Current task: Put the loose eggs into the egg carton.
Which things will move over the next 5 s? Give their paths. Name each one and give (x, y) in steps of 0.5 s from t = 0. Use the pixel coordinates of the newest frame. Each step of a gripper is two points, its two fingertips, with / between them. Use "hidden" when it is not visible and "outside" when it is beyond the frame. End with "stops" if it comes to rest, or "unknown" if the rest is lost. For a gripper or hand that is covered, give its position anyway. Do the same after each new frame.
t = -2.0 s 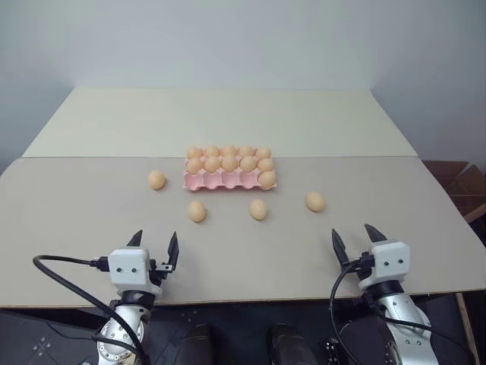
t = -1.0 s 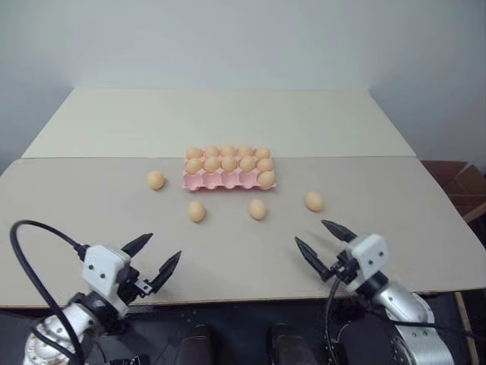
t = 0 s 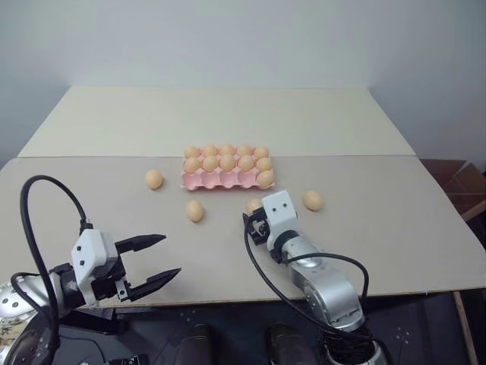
brown egg: (314, 202) (314, 202) (314, 202) (314, 202) (318, 199) (311, 190) (283, 180) (260, 178) (242, 176) stops
left gripper: (166, 236)/(181, 268) (177, 237)/(191, 271) (187, 238)/(200, 273) (195, 239)/(207, 275) (194, 240)/(207, 275) (169, 240)/(185, 271) (163, 233)/(179, 264) (162, 228)/(178, 259) (161, 224)/(178, 255) (163, 229)/(179, 259) (162, 234)/(178, 265)
right gripper: (243, 214)/(270, 204) (264, 209)/(292, 200) (284, 205)/(313, 196) (298, 201)/(325, 193) (308, 200)/(327, 194) (305, 190)/(322, 185) (276, 181)/(293, 176) (252, 179)/(270, 173) (229, 176)/(255, 167) (233, 171)/(261, 156) (240, 199)/(267, 184)

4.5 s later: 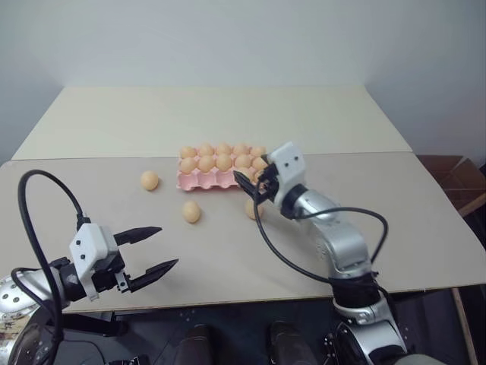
brown egg: (253, 208) (253, 208) (253, 208) (253, 208) (253, 208) (253, 208) (253, 207) (251, 199) (220, 175) (223, 176) (225, 176)
left gripper: (163, 229)/(179, 259) (162, 234)/(178, 265) (161, 239)/(177, 271) (162, 239)/(176, 272) (163, 238)/(177, 271) (162, 238)/(176, 271) (160, 238)/(175, 270) (151, 239)/(169, 268) (139, 236)/(161, 262) (139, 219)/(161, 245) (143, 218)/(164, 244)
right gripper: (233, 171)/(261, 156) (240, 199)/(267, 184) (248, 228)/(274, 211) (244, 219)/(271, 208) (239, 217)/(267, 208) (240, 215)/(265, 207) (243, 212)/(264, 205) (245, 205)/(261, 199) (215, 183)/(232, 176) (215, 179)/(232, 173) (216, 178)/(234, 172)

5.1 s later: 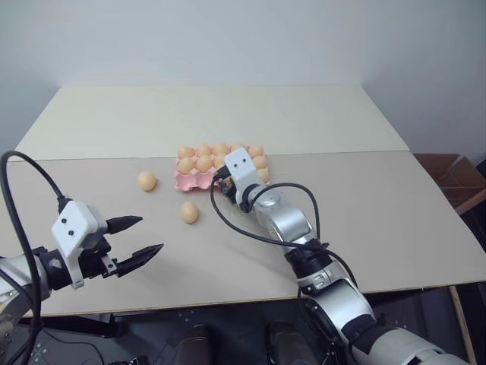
brown egg: (226, 176) (226, 176) (226, 176) (230, 175) (233, 175) stops
brown egg: (190, 212) (190, 212) (190, 212) (193, 211) (197, 211) (197, 211) (200, 200) (207, 173) hidden (216, 177) (215, 177)
brown egg: (147, 181) (147, 181) (147, 181) (151, 180) (156, 179) stops
left gripper: (143, 218)/(164, 244) (145, 224)/(168, 247) (149, 230)/(173, 251) (155, 226)/(183, 238) (161, 221)/(193, 225) (174, 213)/(207, 216) (187, 197)/(215, 199) (198, 169)/(217, 169) (201, 170)/(223, 170) (184, 173)/(217, 174) (160, 192)/(195, 192)
right gripper: (215, 179)/(238, 170) (224, 188)/(249, 175) (240, 209)/(263, 187) (252, 231)/(271, 205) (263, 253)/(279, 222) (261, 251)/(278, 219) (257, 242)/(274, 211) (256, 234)/(275, 203) (257, 233)/(276, 203) (257, 233)/(277, 203) (252, 231)/(273, 200)

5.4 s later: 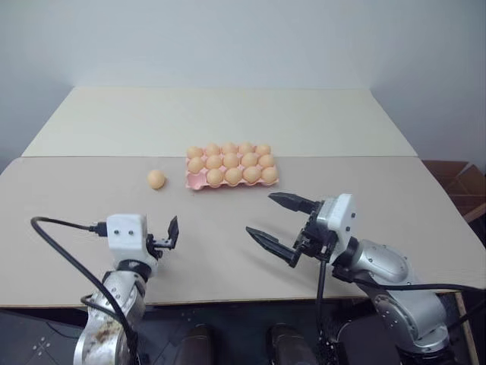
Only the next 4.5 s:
brown egg: (156, 179) (156, 179) (156, 179) (156, 177) (155, 175) (159, 170) (193, 175) (194, 175) (197, 177) (198, 177)
left gripper: (140, 216)/(177, 215) (139, 208)/(175, 214) (125, 183)/(157, 186) (132, 179)/(160, 182) (140, 175)/(163, 177) (150, 169)/(169, 171) (183, 172)/(202, 175) (184, 170)/(202, 173) (176, 170)/(206, 173) (126, 180)/(164, 186)
right gripper: (245, 227)/(268, 195) (257, 241)/(276, 207) (240, 221)/(262, 189) (238, 220)/(259, 187) (235, 220)/(256, 185) (234, 221)/(254, 184) (236, 221)/(255, 184) (238, 220)/(257, 183) (239, 219)/(258, 184) (282, 182)/(317, 173)

